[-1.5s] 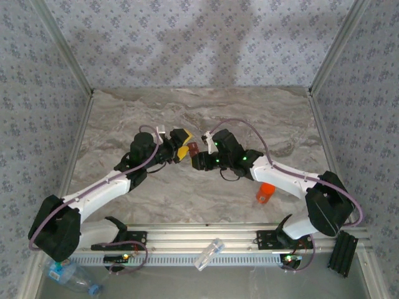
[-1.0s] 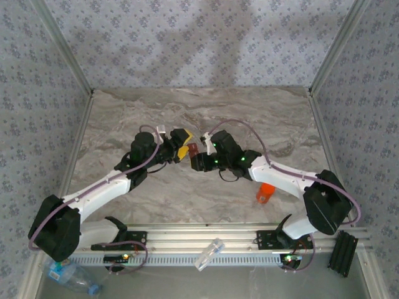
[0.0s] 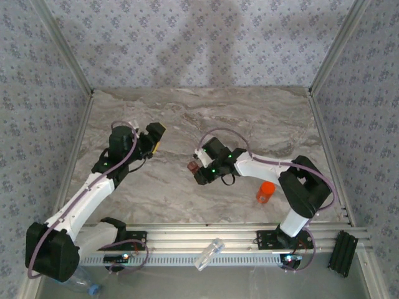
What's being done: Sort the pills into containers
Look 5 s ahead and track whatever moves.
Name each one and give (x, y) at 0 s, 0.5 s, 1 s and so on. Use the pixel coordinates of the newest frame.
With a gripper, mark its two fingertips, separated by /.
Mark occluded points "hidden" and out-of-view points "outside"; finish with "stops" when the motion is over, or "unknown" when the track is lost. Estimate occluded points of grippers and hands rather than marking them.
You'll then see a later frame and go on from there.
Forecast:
robot's left gripper: (159, 142)/(165, 128) (157, 149)/(166, 135) (158, 150)/(166, 137) (158, 151)/(167, 138) (167, 159)/(183, 155) (173, 172)/(189, 179) (178, 171)/(193, 180) (179, 168)/(194, 177) (179, 165)/(194, 174) (171, 164)/(186, 172) (169, 166)/(185, 174)
robot's right gripper: (197, 179)/(203, 175) (199, 187)/(205, 181) (203, 188)/(212, 177) (215, 175)/(226, 166) (210, 166)/(224, 162) (205, 166)/(219, 165) (204, 166)/(218, 165) (203, 167)/(217, 166) (206, 169)/(220, 167) (203, 171)/(217, 169) (204, 176)/(218, 174)

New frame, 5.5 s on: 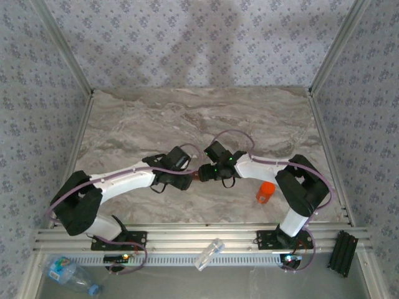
brown pill organizer: (197, 176) (197, 175) (196, 175) (196, 174) (195, 174) (195, 174) (195, 173) (196, 172) (197, 171) (199, 170) (203, 167)
robot's left gripper: (172, 173)/(186, 181) (172, 174)/(186, 182) (175, 163)/(190, 170) (174, 161)/(189, 167) (178, 156)/(193, 163) (180, 155)/(195, 161) (168, 145)/(188, 147) (155, 163)/(175, 162) (161, 170)/(180, 170) (167, 169)/(187, 171) (173, 165)/(192, 166)
robot's right gripper: (203, 176)/(217, 174) (203, 176)/(217, 174) (202, 175)/(216, 174) (202, 176)/(216, 174) (202, 176)/(215, 174) (201, 176)/(215, 174) (202, 172)/(219, 168) (201, 185)/(218, 177) (205, 183)/(222, 176) (208, 176)/(225, 171) (213, 172)/(230, 168)

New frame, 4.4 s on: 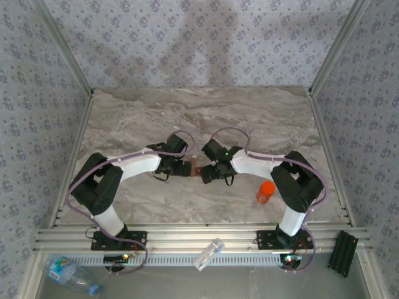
brown pill organizer: (198, 170) (202, 168) (206, 166) (209, 164) stops
orange pill bottle: (265, 192) (265, 192) (265, 192) (265, 192) (265, 192) (265, 192) (265, 192) (264, 192) (241, 158) (210, 114) (200, 114)
robot's left gripper: (166, 170)/(186, 171) (172, 165)/(191, 167) (177, 162)/(196, 164) (176, 162)/(196, 163) (163, 153)/(185, 152) (163, 152)/(184, 151) (164, 151)/(185, 151) (164, 152)/(185, 151) (159, 150)/(178, 145) (157, 138)/(177, 139) (176, 127)/(191, 141)
robot's right gripper: (207, 178)/(225, 172) (211, 173)/(229, 169) (217, 171)/(234, 168) (218, 166)/(237, 163) (238, 165)/(262, 163) (256, 177)/(281, 179) (259, 188)/(278, 192) (260, 189)/(271, 191) (240, 156)/(251, 158) (206, 107)/(216, 107) (198, 109)/(207, 108)

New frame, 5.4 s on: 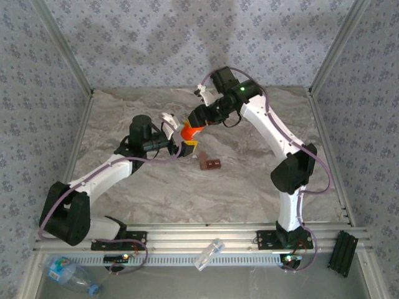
orange pill bottle: (192, 128) (191, 129) (191, 130) (191, 130) (192, 130) (190, 124) (190, 124) (199, 131) stops
robot's left gripper: (186, 124)/(197, 141) (190, 126)/(198, 143) (192, 125)/(198, 138) (193, 126)/(199, 139) (195, 128)/(199, 138) (194, 125)/(200, 134) (189, 126)/(196, 134) (199, 132)/(204, 142) stops
robot's right gripper: (191, 125)/(199, 124) (189, 129)/(197, 128) (187, 128)/(196, 127) (187, 129)/(196, 128) (187, 128)/(196, 128) (192, 126)/(203, 125) (212, 122)/(230, 123) (207, 116)/(219, 121) (204, 121)/(214, 126) (202, 120)/(212, 125) (201, 122)/(208, 126)

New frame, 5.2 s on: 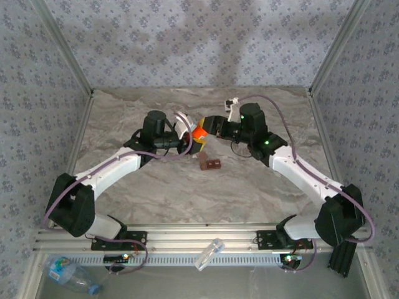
robot's left gripper: (200, 133)/(205, 142) (199, 132)/(205, 141) (193, 128)/(201, 137) (194, 129)/(201, 138) (193, 129)/(201, 138) (197, 133)/(203, 142) (196, 132)/(203, 142) (197, 132)/(203, 142) (197, 132)/(203, 142) (200, 136)/(206, 146) (195, 132)/(201, 143)
robot's right gripper: (202, 122)/(208, 124) (204, 119)/(211, 119) (207, 115)/(218, 123) (199, 118)/(209, 124) (198, 119)/(204, 122) (201, 123)/(205, 122) (208, 113)/(217, 120) (199, 118)/(210, 125) (199, 120)/(206, 124) (202, 125)/(205, 124) (219, 110)/(228, 118)

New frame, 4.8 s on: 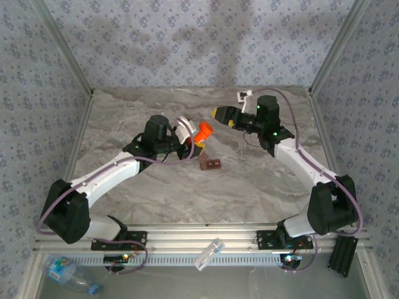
robot's right gripper: (212, 113)/(220, 116) (209, 117)/(220, 126) (199, 121)/(208, 128) (200, 123)/(206, 126) (200, 122)/(208, 121) (209, 118)/(218, 127) (198, 121)/(207, 129) (201, 122)/(207, 126) (203, 125)/(209, 123) (220, 111)/(236, 111) (244, 106)/(263, 116)

